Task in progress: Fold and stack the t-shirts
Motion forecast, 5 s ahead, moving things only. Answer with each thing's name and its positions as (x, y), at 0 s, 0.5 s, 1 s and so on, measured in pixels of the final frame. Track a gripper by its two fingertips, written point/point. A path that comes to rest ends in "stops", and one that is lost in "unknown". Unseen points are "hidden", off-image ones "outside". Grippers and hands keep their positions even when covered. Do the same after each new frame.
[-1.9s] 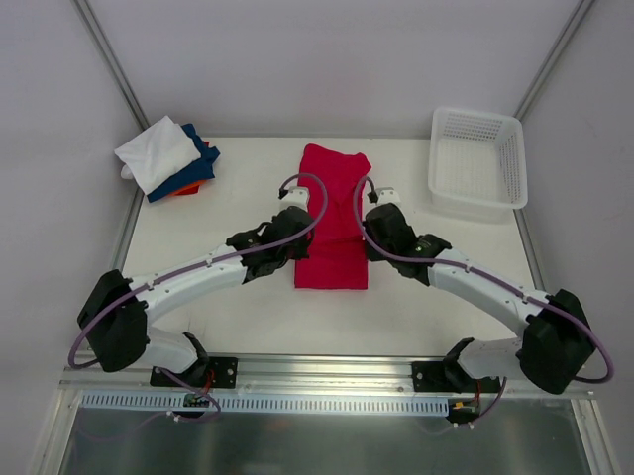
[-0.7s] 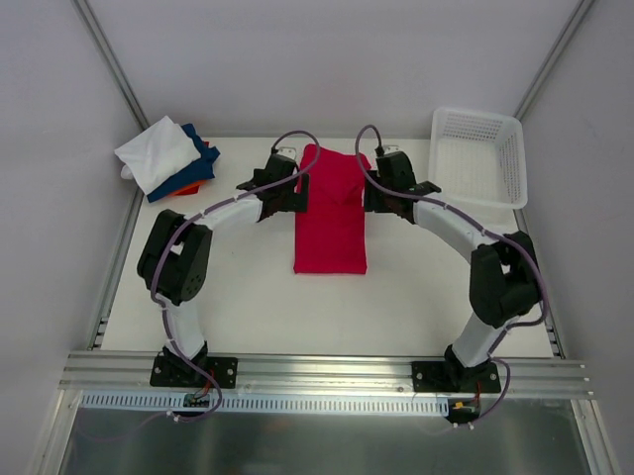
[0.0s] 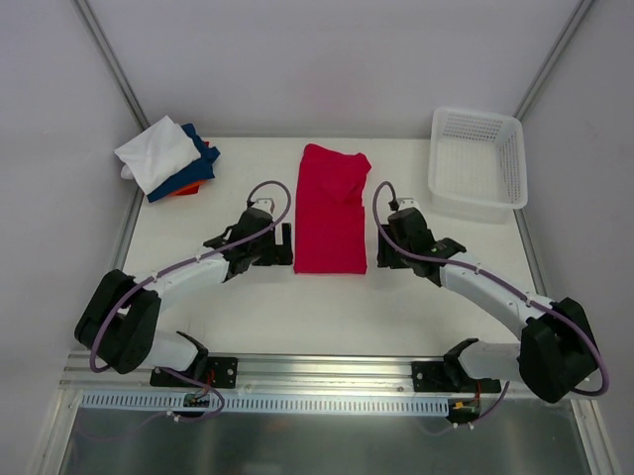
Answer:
red t-shirt: (331, 210) (331, 210) (331, 210) (331, 210) (331, 210) (331, 211) (331, 220) (330, 239) (335, 252) (337, 248) (339, 244)
robot's left gripper: (260, 254)/(291, 254) (274, 258)/(304, 258) (279, 261)/(306, 261) (289, 264)/(304, 264) (296, 266)/(305, 266) (305, 267)/(306, 267) (311, 273)/(312, 273) (312, 298)/(313, 298) (312, 306)/(313, 306) (311, 289)/(312, 289) (313, 262)/(314, 262)
robot's right gripper: (379, 256)/(395, 255) (366, 268)/(382, 267) (358, 267)/(372, 267) (359, 268)/(366, 267) (358, 269)/(364, 268) (359, 269)/(360, 269) (359, 274)/(359, 274) (363, 293)/(363, 293) (373, 303)/(373, 303) (378, 291)/(378, 291) (382, 266)/(382, 266)

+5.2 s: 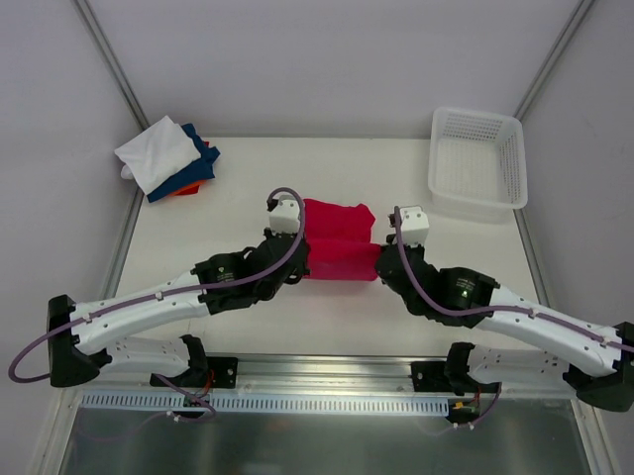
red t-shirt: (340, 241) (338, 242) (334, 237) (331, 229) (328, 222) (325, 220) (325, 220) (325, 220) (325, 220) (325, 220) (330, 222)
robot's left gripper: (307, 245)/(308, 245) (305, 221)/(306, 221) (306, 196)/(307, 196) (309, 185)/(310, 185) (292, 179)/(318, 181) (257, 179)/(287, 177) (258, 217)/(285, 212) (269, 222)/(289, 213) (280, 222)/(295, 213) (297, 220)/(310, 212) (309, 227)/(310, 225)
robot's right gripper: (388, 252)/(388, 252) (382, 229)/(382, 229) (375, 204)/(375, 204) (368, 198)/(368, 198) (361, 195)/(374, 195) (376, 197)/(391, 198) (382, 228)/(398, 228) (383, 239)/(399, 239) stops

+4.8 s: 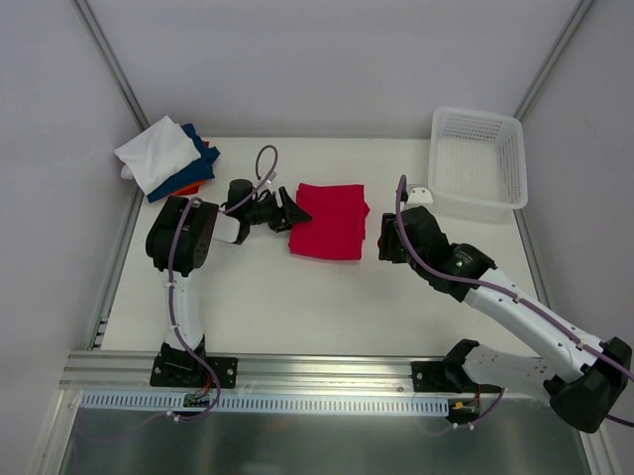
red t-shirt: (329, 222) (333, 223) (329, 210) (301, 180) (270, 159) (239, 141) (209, 123) (190, 124) (175, 138) (161, 145) (159, 147)
robot's left gripper: (304, 223)/(312, 217) (312, 227)/(312, 226) (308, 206)/(309, 206) (294, 158)/(295, 157) (263, 135)/(264, 135) (236, 114)/(236, 113) (202, 98)/(203, 97) (166, 94)/(167, 94) (154, 140)/(156, 140) (127, 151)/(128, 151) (112, 163)/(142, 155)
robot's right gripper: (380, 241)/(396, 240) (382, 240)/(398, 239) (382, 242)/(398, 241) (382, 244)/(398, 243) (381, 243)/(396, 242) (377, 243)/(392, 242) (373, 247)/(387, 246) (364, 251)/(378, 249) (366, 254)/(380, 251) (368, 255)/(382, 253) (371, 255)/(385, 253)

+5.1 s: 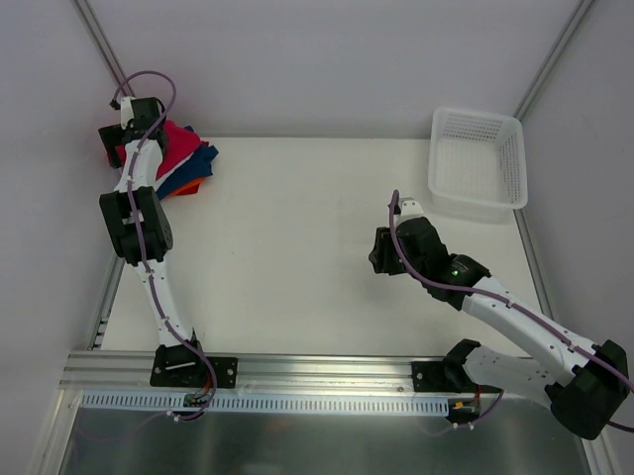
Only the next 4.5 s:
folded white t-shirt: (156, 159) (157, 159) (157, 159) (157, 159) (157, 160) (163, 163) stops
robot's left gripper: (112, 163)/(142, 154) (130, 133)/(163, 126) (140, 110)/(140, 110) (157, 150)/(157, 150) (163, 157)/(163, 156) (171, 156)/(171, 155) (192, 115)/(197, 114) (227, 128)/(266, 123) (276, 157)/(313, 160) (278, 170)/(313, 173)
robot's right gripper: (371, 256)/(385, 254) (371, 261)/(384, 259) (375, 260)/(389, 259) (377, 261)/(390, 259) (378, 260)/(391, 258) (379, 260)/(392, 259) (378, 261)/(394, 260) (371, 255)/(400, 253) (371, 251)/(402, 249) (372, 236)/(405, 234)

